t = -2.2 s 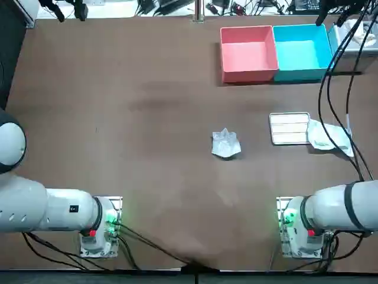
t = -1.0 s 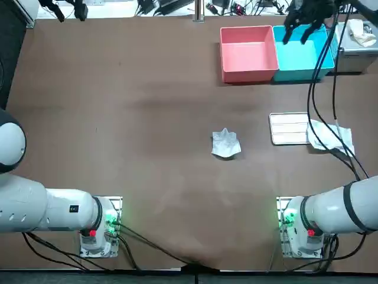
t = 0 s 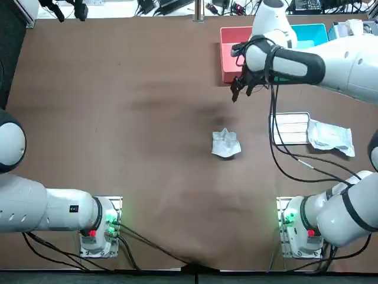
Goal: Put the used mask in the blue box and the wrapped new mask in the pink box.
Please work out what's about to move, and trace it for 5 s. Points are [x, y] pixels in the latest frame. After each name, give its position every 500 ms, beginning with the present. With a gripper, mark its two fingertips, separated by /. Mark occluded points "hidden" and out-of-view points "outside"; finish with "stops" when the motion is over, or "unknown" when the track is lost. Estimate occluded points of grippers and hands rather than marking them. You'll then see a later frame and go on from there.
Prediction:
crumpled used mask: [226, 144] [226, 144] [226, 144] [226, 144] [230, 134] [240, 104] [252, 79] [270, 60] [288, 42] [298, 37] [294, 51]
right gripper: [234, 101]/[248, 95] [230, 114]/[244, 106] [229, 126]/[242, 117] [230, 135]/[240, 128] [234, 131]/[241, 126] [247, 100]/[251, 97] [261, 75]/[264, 73] [279, 59]/[282, 58] [296, 43]/[299, 44] [308, 33]/[313, 36] [308, 32]/[320, 38]

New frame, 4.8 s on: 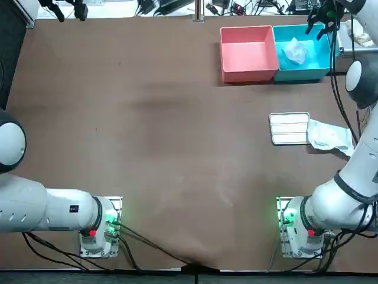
right gripper: [307, 33]/[318, 39] [309, 31]/[325, 36] [307, 46]/[325, 45] [302, 68]/[321, 63] [301, 93]/[319, 87] [300, 111]/[319, 106] [302, 120]/[320, 116] [305, 126]/[323, 123] [308, 132]/[326, 130] [309, 135]/[323, 134] [310, 139]/[321, 138]

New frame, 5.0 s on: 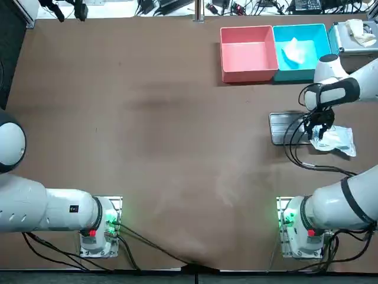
plastic-wrapped new mask: [333, 138] [337, 138] [337, 137] [336, 134] [329, 121] [325, 103] [306, 80] [288, 57] [269, 34] [264, 42] [259, 49]
right gripper: [310, 139]/[321, 138] [315, 142]/[319, 141] [321, 134]/[325, 134] [328, 122]/[332, 122] [334, 107]/[338, 107] [333, 89]/[338, 89] [313, 67]/[318, 67] [294, 44]/[298, 44] [274, 21]/[278, 22] [267, 31]/[271, 32] [260, 41]/[265, 42]

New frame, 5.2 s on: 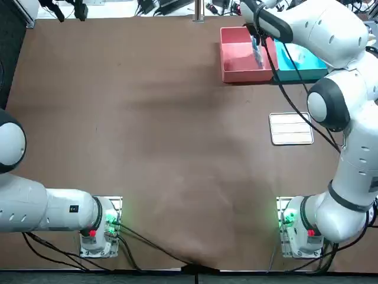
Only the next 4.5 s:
plastic-wrapped new mask: [258, 52] [251, 56] [248, 57] stops
right gripper: [258, 44]/[263, 45] [250, 37]/[263, 38] [260, 25]/[275, 24] [290, 13]/[306, 12] [311, 9]/[329, 11] [321, 9]/[341, 12] [329, 10]/[350, 14] [328, 20]/[351, 21] stops

